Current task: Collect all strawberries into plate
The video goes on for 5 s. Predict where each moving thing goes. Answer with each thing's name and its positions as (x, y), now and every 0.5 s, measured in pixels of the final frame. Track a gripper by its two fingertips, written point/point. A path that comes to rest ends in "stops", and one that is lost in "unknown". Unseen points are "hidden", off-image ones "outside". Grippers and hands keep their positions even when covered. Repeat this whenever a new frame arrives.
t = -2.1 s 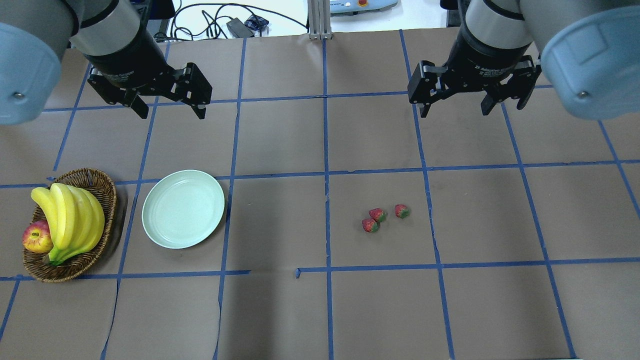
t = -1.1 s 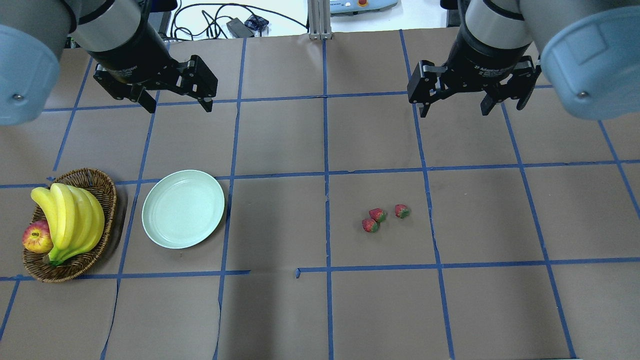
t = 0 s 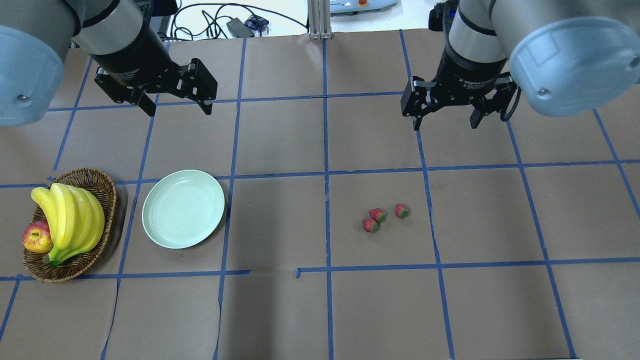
red strawberry: (402, 211) (402, 211) (402, 211) (402, 211) (403, 211) (404, 206) (379, 188) (346, 181) hidden hidden hidden
robot's right gripper: (418, 127)/(470, 125) (409, 156)/(454, 152) (397, 171)/(436, 167) (390, 202)/(426, 197) (393, 210)/(421, 206) (401, 212)/(413, 210) (385, 185)/(398, 183) (317, 187)/(331, 187) (293, 199)/(307, 199) (288, 197)/(317, 198) (333, 192)/(370, 190)

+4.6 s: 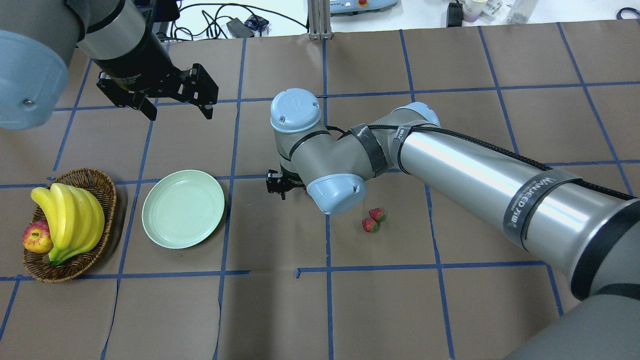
red strawberry: (377, 215) (377, 215) (377, 215) (378, 215) (382, 216) (380, 212) (344, 199) (316, 195) (302, 208) (289, 220) (279, 229)
robot's right gripper: (289, 195)/(322, 195) (342, 193)/(380, 191) (370, 202)/(407, 207) (368, 210)/(400, 217) (375, 213)/(392, 218) (374, 208)/(389, 212) (357, 176)/(372, 179) (291, 200)/(306, 202) (271, 225)/(286, 226) (264, 220)/(295, 222) (311, 211)/(349, 208)

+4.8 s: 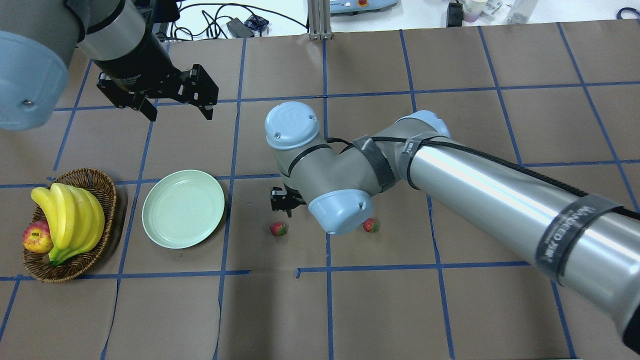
red strawberry: (370, 225) (370, 225) (370, 225) (367, 221) (361, 214) (354, 207) (300, 185) (271, 185) (262, 193) (257, 202) (252, 212)
robot's right gripper: (291, 213)/(329, 212) (339, 220)/(377, 214) (348, 225)/(385, 218) (354, 229)/(385, 223) (362, 227)/(375, 224) (348, 207)/(362, 206) (297, 184)/(310, 185) (264, 186)/(277, 188) (257, 192)/(271, 194) (245, 190)/(280, 195) (296, 180)/(333, 181)

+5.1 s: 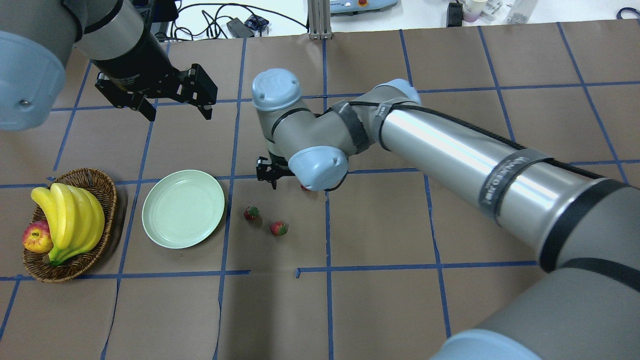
red strawberry: (251, 214) (251, 214) (251, 214) (251, 214) (251, 214) (251, 214) (251, 214) (251, 214) (247, 212) (232, 203) (217, 194)
robot's left gripper: (155, 117)/(206, 114) (156, 118)/(207, 116) (157, 118)/(208, 116) (161, 124)/(211, 122) (165, 132)/(214, 130) (185, 159)/(229, 158) (211, 195)/(247, 192) (226, 210)/(257, 207) (237, 210)/(262, 208) (241, 205)/(254, 205) (222, 183)/(236, 183)
robot's right gripper: (316, 173)/(355, 174) (407, 138)/(455, 138) (440, 117)/(496, 117) (448, 102)/(506, 101) (422, 101)/(477, 104) stops

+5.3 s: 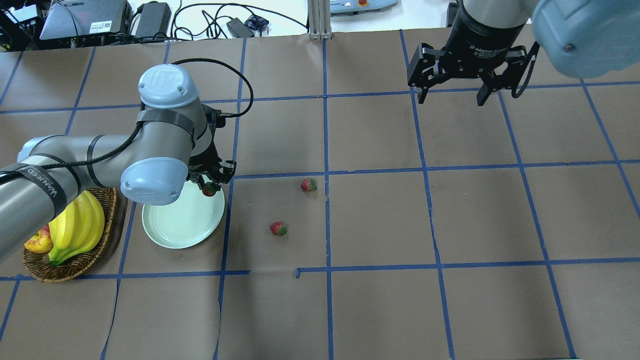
red strawberry: (279, 229) (279, 229) (279, 229) (279, 229) (278, 229) (278, 229) (250, 208) (204, 201) (194, 206) (194, 213) (193, 215)
red strawberry: (209, 189) (204, 210) (193, 224) (186, 229) (188, 231) stops
robot's left gripper: (204, 186)/(218, 187) (187, 199)/(201, 200) (197, 193)/(232, 193) (251, 202)/(287, 198) (262, 224)/(293, 220) (271, 227)/(285, 226) (248, 208)/(263, 207) (194, 196)/(209, 196) (188, 206)/(206, 206) (203, 185)/(240, 184) (266, 172)/(301, 165)

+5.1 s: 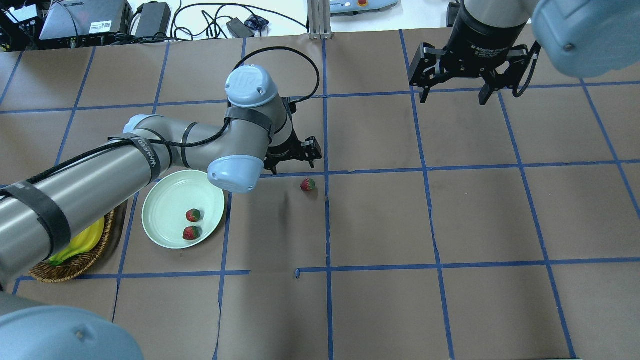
red strawberry: (308, 185) (308, 185) (303, 186) (283, 178) (224, 185) (171, 201) (159, 218) stops
robot's left gripper: (276, 171)/(310, 164) (288, 183)/(318, 177) (295, 188)/(309, 186) (281, 180)/(294, 179) (218, 187)/(232, 188) (171, 202)/(185, 203) (154, 196)/(184, 199) (154, 141)/(195, 141) (172, 105)/(220, 103) (163, 105)/(216, 104) (154, 100)/(208, 101)
robot's right gripper: (424, 98)/(479, 100) (425, 98)/(479, 100) (425, 98)/(479, 100) (424, 98)/(479, 100) (424, 99)/(479, 101) (424, 99)/(479, 101) (424, 99)/(479, 101) (424, 99)/(479, 101) (425, 97)/(479, 99) (427, 93)/(482, 95) (433, 78)/(489, 79)

